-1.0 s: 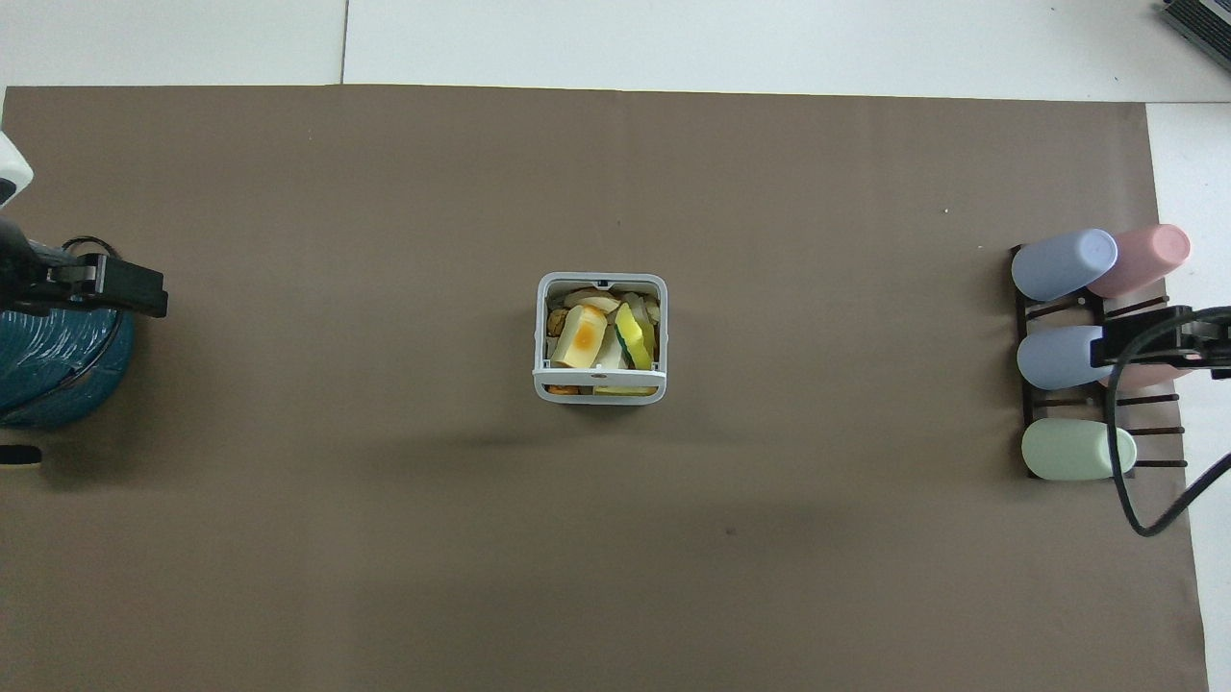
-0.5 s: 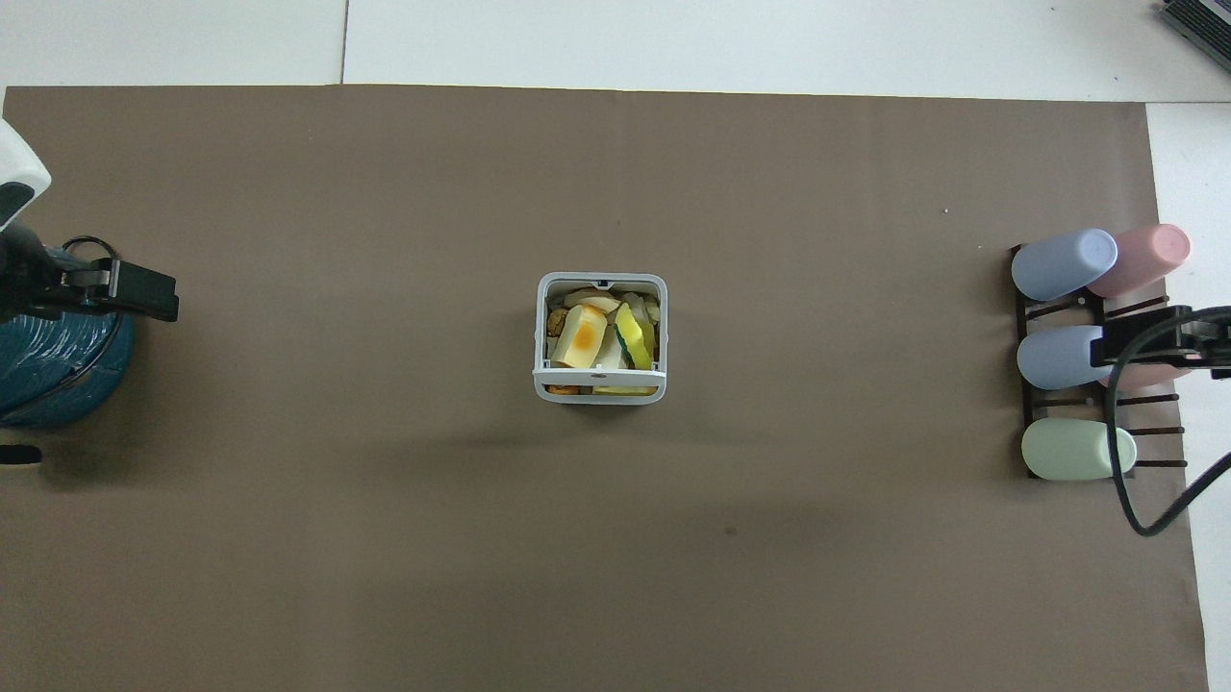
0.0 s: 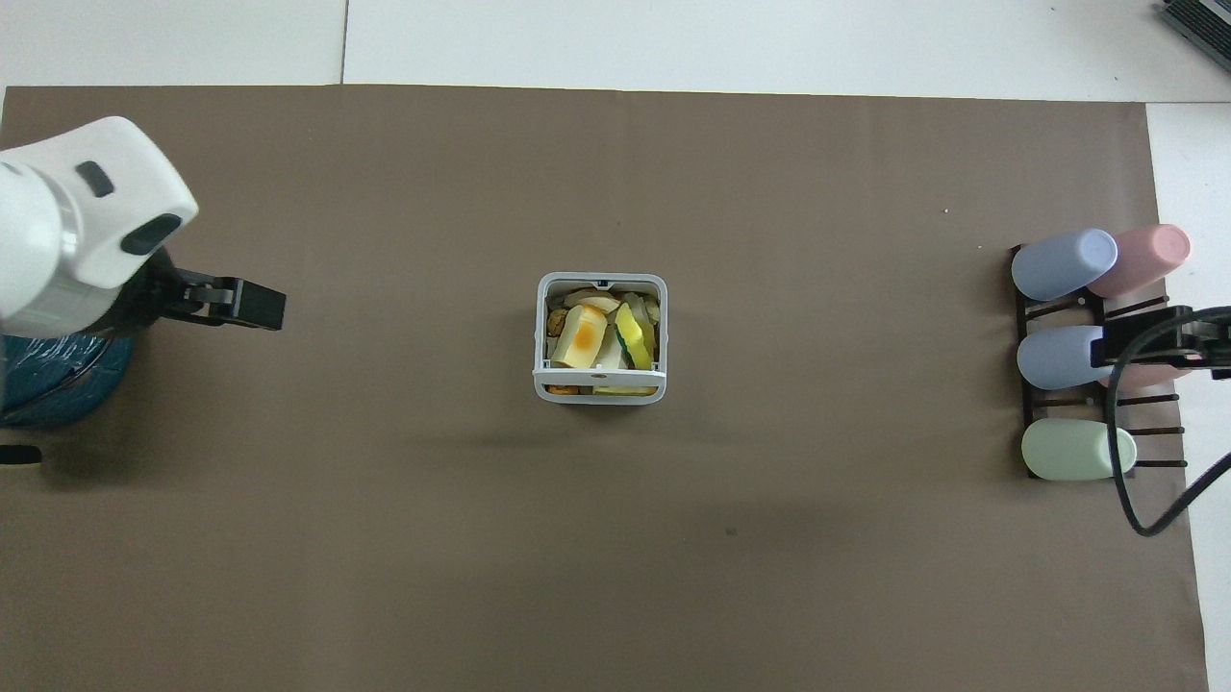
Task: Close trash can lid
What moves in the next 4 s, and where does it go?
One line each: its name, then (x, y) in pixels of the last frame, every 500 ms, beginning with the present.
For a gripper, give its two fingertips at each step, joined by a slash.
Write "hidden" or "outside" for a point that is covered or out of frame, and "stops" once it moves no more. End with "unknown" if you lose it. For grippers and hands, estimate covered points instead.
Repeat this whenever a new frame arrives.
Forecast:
white trash can lid: (600, 383) (600, 383) (600, 383) (600, 369) (602, 340) stops
robot's left gripper: (269, 314)/(163, 302) (515, 374)/(415, 354) (594, 399)/(557, 394) (581, 367)/(578, 367) (580, 300)/(575, 300) (604, 289)/(599, 289) (604, 325)/(596, 325) (451, 366)/(402, 363) (294, 321)/(196, 319)

